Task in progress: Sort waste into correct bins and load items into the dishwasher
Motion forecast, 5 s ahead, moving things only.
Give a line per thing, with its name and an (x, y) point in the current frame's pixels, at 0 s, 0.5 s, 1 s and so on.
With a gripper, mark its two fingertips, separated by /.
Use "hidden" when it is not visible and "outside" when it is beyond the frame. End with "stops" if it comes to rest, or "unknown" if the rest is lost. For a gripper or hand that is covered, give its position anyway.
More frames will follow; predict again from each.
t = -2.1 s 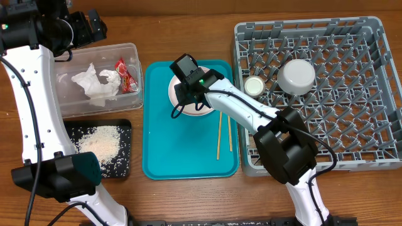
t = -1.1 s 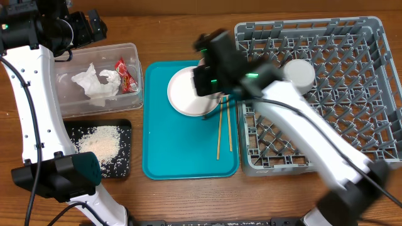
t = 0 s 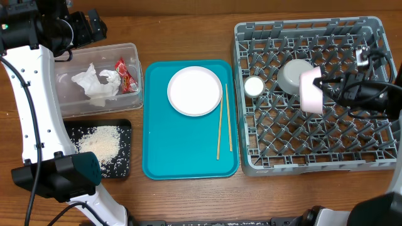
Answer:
pink bowl: (311, 90) (308, 96) (311, 99) (316, 102) (320, 105) hidden hidden hidden (320, 105) stops
robot's right gripper: (314, 83)/(314, 83) (313, 87)/(313, 87) (324, 88)/(324, 90) (352, 88)/(352, 95) (332, 79)/(339, 86) (251, 86)/(262, 85) (213, 99)/(226, 96) (210, 102)/(219, 101) (199, 89)/(199, 89) (187, 105)/(187, 105) (176, 114)/(177, 114)

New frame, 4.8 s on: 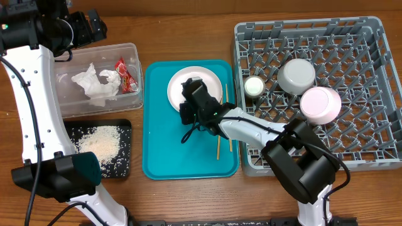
pale pink plate: (195, 91) (188, 99) (186, 103) (185, 103) (185, 103) (176, 103) stops
robot's right gripper: (185, 108)/(185, 108) (168, 122)/(169, 121) (171, 122)/(173, 121) (208, 99)/(217, 99) (206, 102)/(219, 101) (192, 110)/(205, 108) (199, 116)/(212, 113) (203, 110)/(223, 109) (205, 115)/(217, 116) (216, 118)/(224, 119) (218, 120)/(225, 121)

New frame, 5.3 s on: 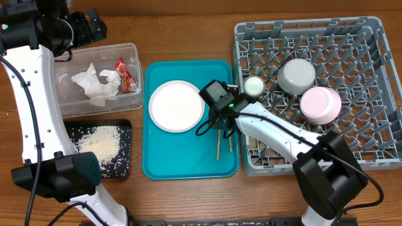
wooden chopstick: (220, 125) (220, 125) (220, 125) (220, 125) (220, 121) (236, 108) (265, 99) (273, 100) (271, 108) stops
robot's right gripper: (220, 119)/(226, 120) (217, 121)/(223, 121) (218, 124)/(223, 124) (221, 125)/(222, 125) (222, 125)/(222, 125) (232, 102)/(232, 102) (271, 95)/(271, 95) (277, 92)/(281, 92) (264, 84)/(274, 83) (222, 85)/(231, 85) (204, 104)/(214, 103)

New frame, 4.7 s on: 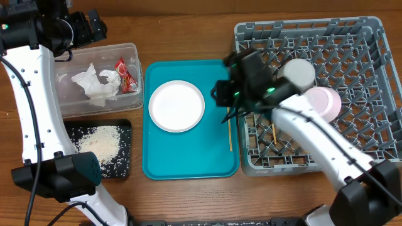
wooden chopstick: (229, 117) (229, 117) (229, 117) (229, 117) (230, 117) (226, 119) (217, 119) (216, 119) (226, 106) (239, 91) (270, 91)
robot's right gripper: (211, 95)/(221, 94) (210, 109)/(219, 108) (216, 114)/(226, 114) (219, 119)/(229, 119) (220, 120)/(233, 119) (213, 125)/(228, 124) (214, 125)/(223, 124) (215, 121)/(219, 121) (220, 120)/(220, 120) (226, 93)/(226, 93) (272, 93)/(272, 93)

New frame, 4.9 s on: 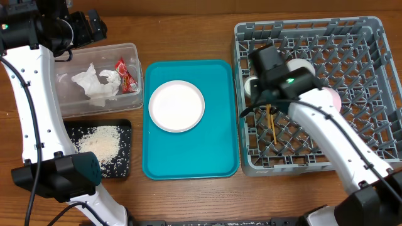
pale pink plate: (177, 106) (177, 106) (177, 106) (177, 106) (177, 106) (177, 106) (182, 108) (190, 110) stops
wooden chopstick: (268, 90) (278, 97) (271, 108) stops
robot's right gripper: (268, 91)/(268, 91) (279, 98)/(279, 98) (272, 99)/(284, 97) (237, 94)/(246, 93) (186, 100)/(198, 96) (175, 114)/(187, 109) (194, 117)/(207, 113) (201, 115)/(214, 112) (179, 119)/(191, 115) (169, 138)/(179, 129) (175, 134)/(181, 128)

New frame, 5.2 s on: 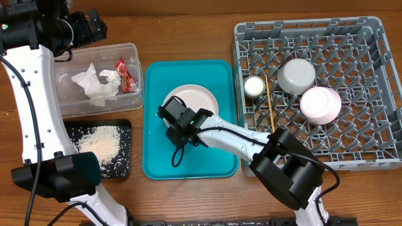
pale pink plate: (190, 110) (198, 111) (188, 100) (230, 76) (273, 46) (269, 37) (269, 45) (269, 51) (261, 52) (262, 50) (264, 48)
robot's right gripper: (176, 134)/(182, 129) (178, 130)/(178, 130) (172, 113)/(172, 113) (225, 71)/(225, 71) (279, 36)/(279, 36) (270, 31)/(270, 31) (273, 33)/(273, 33) (276, 34)/(278, 35) (277, 32)/(284, 36) (269, 35)/(276, 37) (256, 42)/(258, 41)

